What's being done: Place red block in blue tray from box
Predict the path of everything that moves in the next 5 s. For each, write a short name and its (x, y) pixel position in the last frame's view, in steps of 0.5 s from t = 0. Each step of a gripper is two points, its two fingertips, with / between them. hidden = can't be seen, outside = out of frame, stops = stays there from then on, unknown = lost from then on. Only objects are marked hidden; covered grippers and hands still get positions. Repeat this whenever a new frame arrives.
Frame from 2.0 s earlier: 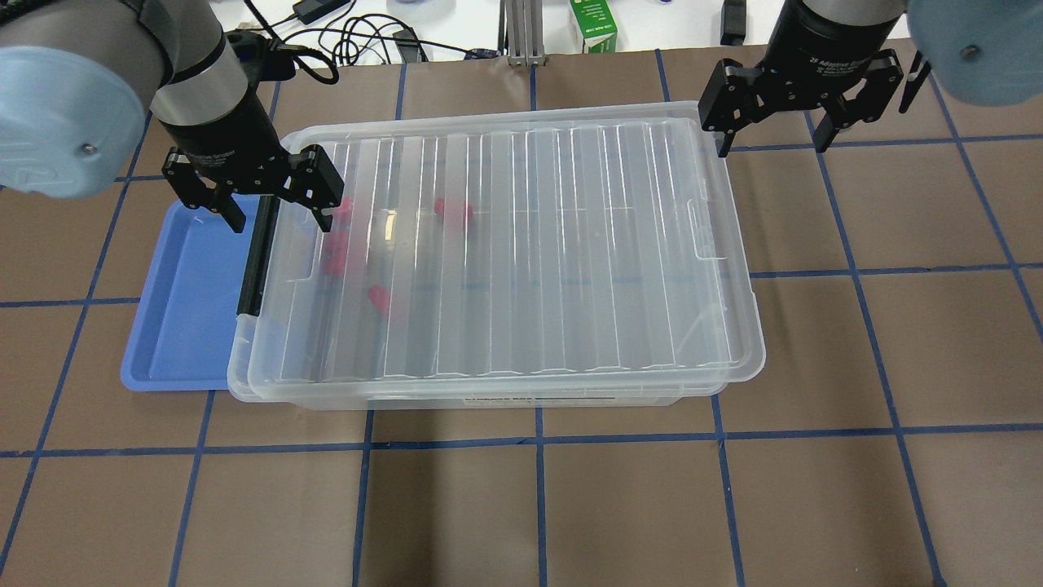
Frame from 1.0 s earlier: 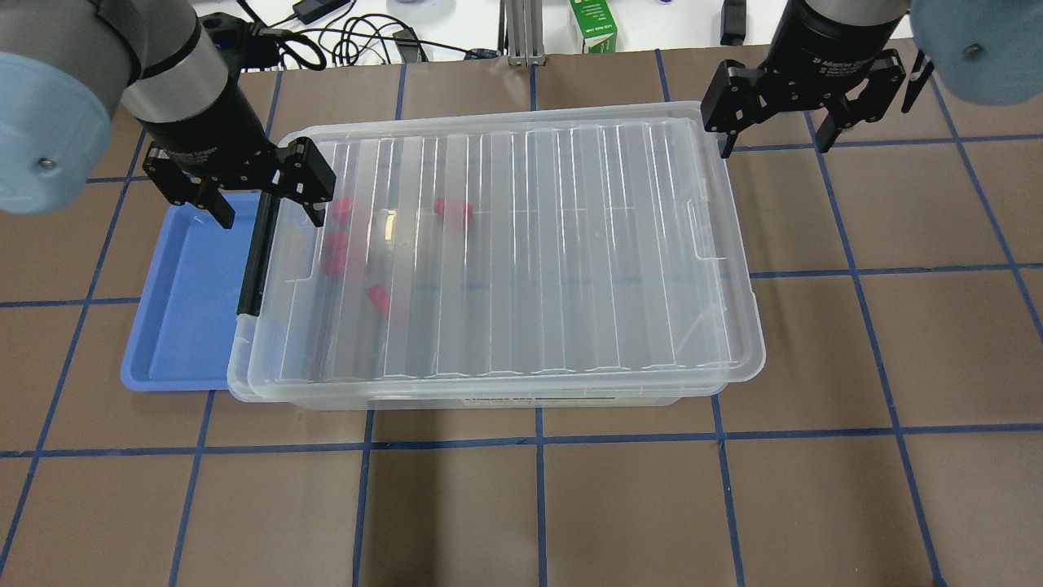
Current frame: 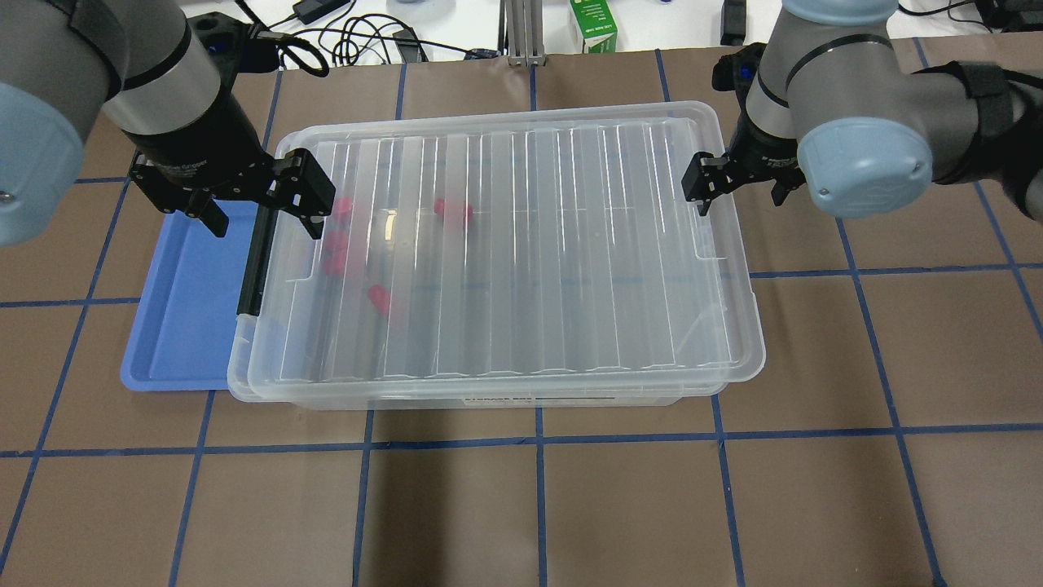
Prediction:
clear plastic box lid: (505, 254) (524, 253) (569, 251) (613, 251) (636, 249) (656, 250) (676, 251) (688, 251) stops
robot's left gripper: (230, 229)/(317, 230) (226, 246)/(313, 248) (241, 259)/(324, 263) (239, 255)/(320, 264) (228, 259)/(309, 268) (195, 254)/(278, 258) (198, 251)/(280, 253) (228, 247)/(306, 245) (262, 242)/(337, 233) (291, 262)/(358, 239) (316, 290)/(373, 260)
robot's right gripper: (709, 204)/(779, 195) (721, 209)/(789, 201) (771, 203)/(840, 193) (817, 201)/(886, 187) (845, 201)/(913, 185) (870, 202)/(938, 185) (901, 203)/(972, 188) (908, 204)/(980, 189) (930, 179)/(1007, 164) (984, 156)/outside (954, 145)/outside

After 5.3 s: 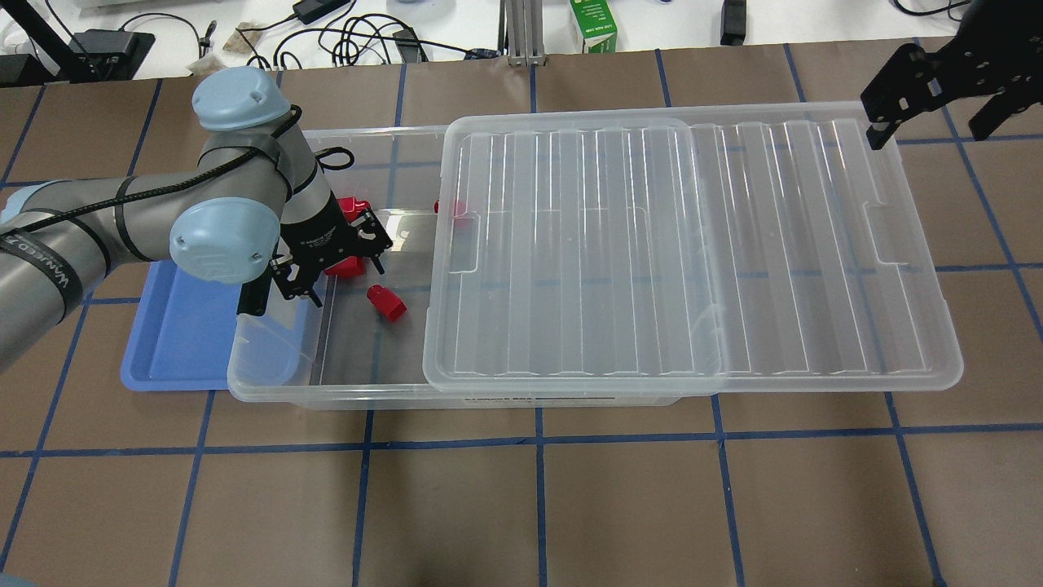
red block: (385, 302) (385, 302) (385, 302) (385, 302) (385, 302) (380, 283) (369, 251) (334, 189) (224, 160) (139, 188) (162, 235)
robot's left gripper: (322, 301)/(378, 271) (330, 305)/(384, 275) (346, 305)/(396, 273) (361, 312)/(409, 279) (367, 318)/(411, 288) (380, 311)/(399, 298) (368, 266)/(388, 256) (336, 204)/(359, 195) (218, 166)/(244, 159) (125, 202)/(151, 198) (162, 247)/(185, 244)
robot's right gripper: (887, 140)/(984, 131) (847, 142)/(944, 137) (840, 142)/(937, 138) (776, 144)/(868, 137) (768, 144)/(858, 135) (768, 144)/(859, 135) (769, 144)/(859, 135) (769, 143)/(860, 134) (769, 141)/(860, 133) (796, 138)/(887, 127) (973, 134)/outside

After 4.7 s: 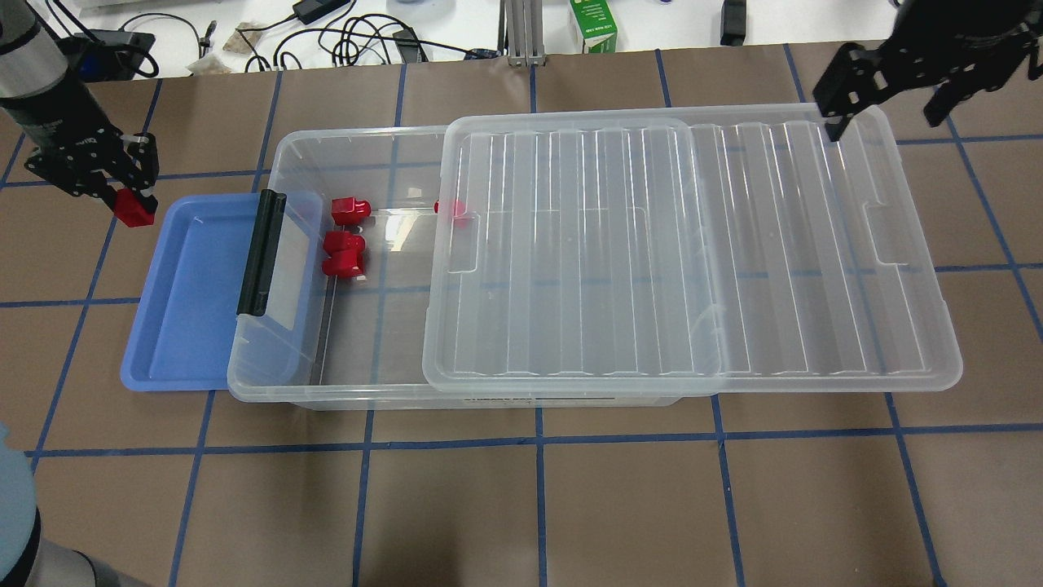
clear plastic box lid: (688, 251) (688, 251) (688, 251) (688, 251) (688, 251) (664, 251) (613, 249) (554, 252) (507, 254) stops
red block: (132, 205) (180, 251) (197, 264) (209, 271) (217, 279) (225, 282) stops
robot's left gripper: (136, 226)/(161, 222) (177, 261)/(199, 257) (199, 274)/(220, 271) (211, 282)/(231, 280) (213, 285)/(234, 283) (201, 278)/(237, 275) (166, 240)/(224, 237) (128, 198)/(195, 196) (158, 185)/(230, 176) (216, 184)/(293, 182) (223, 208)/(301, 207)
robot's right gripper: (859, 131)/(953, 115) outside (1024, 197)/outside (979, 232)/outside (948, 240)/(1024, 236) (906, 234)/(980, 229) (850, 224)/(923, 220) (790, 216)/(861, 210) (750, 215)/(820, 207) (757, 200)/(828, 190) (797, 145)/(881, 136)

